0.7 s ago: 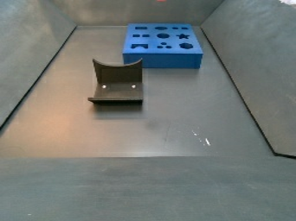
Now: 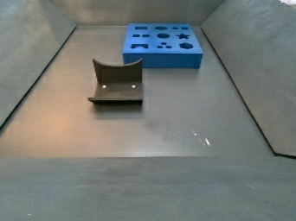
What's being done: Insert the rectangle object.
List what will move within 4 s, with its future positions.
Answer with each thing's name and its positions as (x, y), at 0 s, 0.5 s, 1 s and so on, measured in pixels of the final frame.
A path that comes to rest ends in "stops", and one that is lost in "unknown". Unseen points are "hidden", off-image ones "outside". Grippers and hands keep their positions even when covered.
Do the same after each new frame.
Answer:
red rectangular peg: hidden hidden (148, 4) (146, 7) (144, 10) (141, 13) (140, 14) (142, 15) (143, 15)

